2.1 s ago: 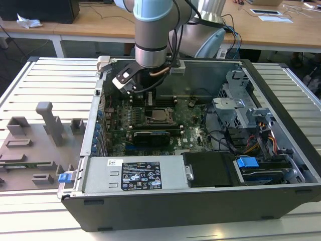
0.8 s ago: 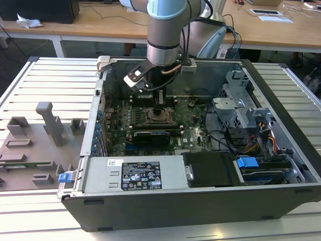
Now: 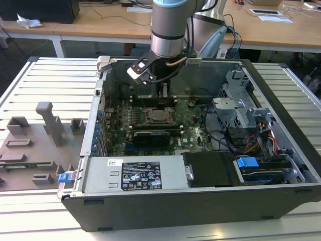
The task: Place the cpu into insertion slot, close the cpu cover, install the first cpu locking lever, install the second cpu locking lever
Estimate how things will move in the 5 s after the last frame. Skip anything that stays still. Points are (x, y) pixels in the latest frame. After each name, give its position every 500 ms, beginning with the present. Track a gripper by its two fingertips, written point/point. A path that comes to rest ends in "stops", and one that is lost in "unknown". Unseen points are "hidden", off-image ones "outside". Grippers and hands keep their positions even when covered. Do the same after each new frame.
gripper: (161, 108)/(161, 108) (161, 105)/(161, 104) (161, 102)/(161, 102) (161, 100)/(161, 100) (162, 99)/(161, 98) (162, 96)/(162, 96) stops

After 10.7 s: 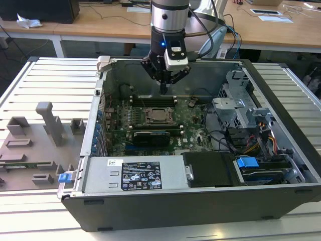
gripper: (164, 93)/(163, 93) (164, 93)/(163, 93) (164, 93)/(163, 93) (164, 93)/(164, 93) (164, 93)/(164, 93) (164, 93)/(164, 93) (164, 93)/(164, 93) (164, 93)/(164, 93) (162, 93)/(162, 93) (156, 93)/(156, 93) (152, 93)/(152, 93)

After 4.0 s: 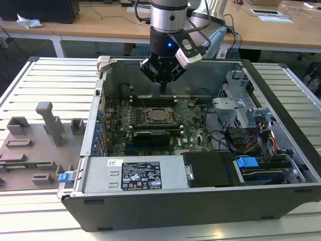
gripper: (162, 93)/(162, 93) (156, 93)/(156, 93) (152, 93)/(152, 93) (148, 93)/(148, 93) (144, 93)/(144, 93) (140, 93)/(140, 93) (137, 93)/(137, 93) (133, 93)/(133, 93) (131, 93)/(131, 93) (129, 93)/(128, 93) (127, 93)/(127, 93)

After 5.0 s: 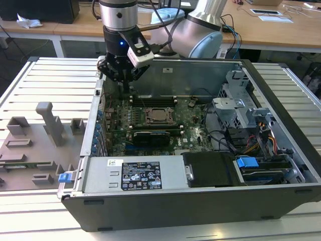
gripper: (127, 93)/(127, 93) (127, 92)/(126, 92) (127, 89)/(126, 90) (127, 90)/(126, 90) (127, 92)/(127, 92) (129, 92)/(129, 92) (132, 94)/(132, 94) (135, 95)/(135, 95) (139, 95)/(138, 95) (143, 95)/(143, 95) (146, 95)/(146, 96)

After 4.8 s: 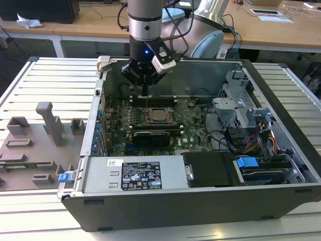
metal CPU locking lever: (147, 99) (149, 100) (151, 101) (153, 101) (155, 102) (156, 102) (156, 102) (156, 103) (157, 104) stops
gripper: (145, 95)/(145, 95) (147, 96)/(147, 96) (147, 96)/(147, 96) (147, 99)/(147, 99) (148, 102)/(148, 102) (149, 103)/(149, 103) (152, 103)/(151, 103) (154, 103)/(153, 103) (157, 104)/(157, 104) (160, 105)/(160, 105) (162, 106)/(162, 106)

